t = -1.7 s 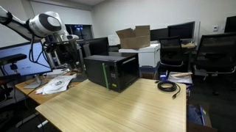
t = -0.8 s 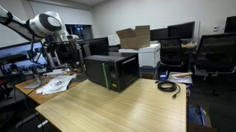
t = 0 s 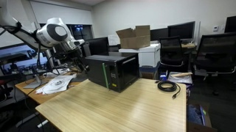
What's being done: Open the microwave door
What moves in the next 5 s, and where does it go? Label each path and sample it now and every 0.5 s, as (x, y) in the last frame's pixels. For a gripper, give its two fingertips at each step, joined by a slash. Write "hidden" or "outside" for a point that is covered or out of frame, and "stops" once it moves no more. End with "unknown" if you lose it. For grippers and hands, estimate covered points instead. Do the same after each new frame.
black robot gripper: (88, 70)/(81, 72) (97, 71)/(90, 71) (100, 73)/(92, 73) (101, 75)/(93, 75) (103, 73)/(94, 73) (105, 68)/(97, 70) (104, 66)/(96, 67) (105, 66)/(97, 68) (106, 69)/(99, 70) (107, 72)/(100, 73) (108, 72)/(102, 73)

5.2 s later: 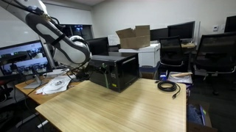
black microwave door: (97, 72) (97, 72) (97, 72) (95, 73) (93, 74) (91, 75) stops
black robot gripper: (108, 72)/(103, 73) (107, 72)/(104, 72) (106, 72)/(104, 73) (101, 75)/(99, 76) (96, 78)/(94, 78) (91, 81)/(89, 82) (88, 83)/(84, 83) (86, 83)/(79, 83) (83, 80)/(76, 80) (82, 67)/(75, 68) (89, 60)/(82, 61)

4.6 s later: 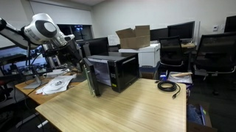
black microwave door: (91, 75) (91, 75) (90, 75) (84, 76) (77, 78) (72, 78) (69, 78) stops
black robot gripper: (82, 65)/(74, 66) (91, 59)/(84, 60) (98, 55)/(91, 56) (91, 61)/(83, 62) (83, 67)/(75, 69) (79, 71)/(71, 72) (81, 69)/(73, 70) (79, 70)/(71, 71) (74, 72)/(68, 72) (73, 70)/(70, 70) (72, 67)/(71, 67)

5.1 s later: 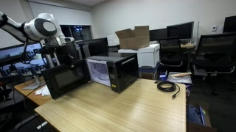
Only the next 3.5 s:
black robot gripper: (72, 67)/(71, 67) (73, 67)/(72, 68) (74, 68)/(73, 68) (75, 67)/(74, 68) (76, 65)/(74, 65) (77, 62)/(75, 62) (77, 58)/(75, 58) (77, 58)/(75, 58)

